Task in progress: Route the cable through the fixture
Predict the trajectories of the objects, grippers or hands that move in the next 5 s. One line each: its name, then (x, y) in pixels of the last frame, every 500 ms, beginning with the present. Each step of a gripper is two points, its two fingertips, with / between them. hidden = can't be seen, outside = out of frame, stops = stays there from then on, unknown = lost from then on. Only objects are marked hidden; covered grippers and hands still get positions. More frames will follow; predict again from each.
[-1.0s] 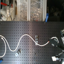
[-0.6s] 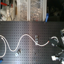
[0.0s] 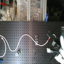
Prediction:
white cable: (27, 35) (27, 35) (27, 35) (27, 35) (27, 35) (28, 35) (28, 35) (28, 35) (28, 35) (29, 36) (29, 36)
robot's right gripper: (56, 26)/(57, 26) (51, 27)/(51, 27) (49, 27)/(50, 27) (50, 26)/(51, 26) (54, 25)/(54, 25) (55, 21)/(56, 21) (55, 19)/(56, 18) (55, 19)/(55, 19) (55, 15)/(56, 15) (54, 12)/(54, 12) (51, 15)/(51, 14)

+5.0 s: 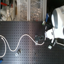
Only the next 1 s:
robot's right gripper: (51, 15)/(51, 14) (48, 17)/(49, 17) (45, 22)/(45, 22)

